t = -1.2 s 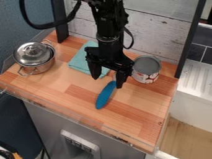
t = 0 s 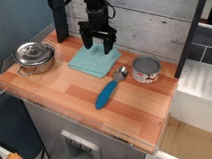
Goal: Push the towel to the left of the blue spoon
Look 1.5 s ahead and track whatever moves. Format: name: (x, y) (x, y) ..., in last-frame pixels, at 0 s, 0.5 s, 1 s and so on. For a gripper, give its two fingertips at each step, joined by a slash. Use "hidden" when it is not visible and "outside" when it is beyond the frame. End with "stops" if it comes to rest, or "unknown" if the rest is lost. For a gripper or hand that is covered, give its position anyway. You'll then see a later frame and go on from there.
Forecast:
folded turquoise towel: (95, 60) (95, 60) (84, 71) (71, 84)
black robot gripper: (88, 49)/(106, 54) (90, 54)/(107, 60) (79, 65)/(96, 73) (66, 78)/(83, 87)

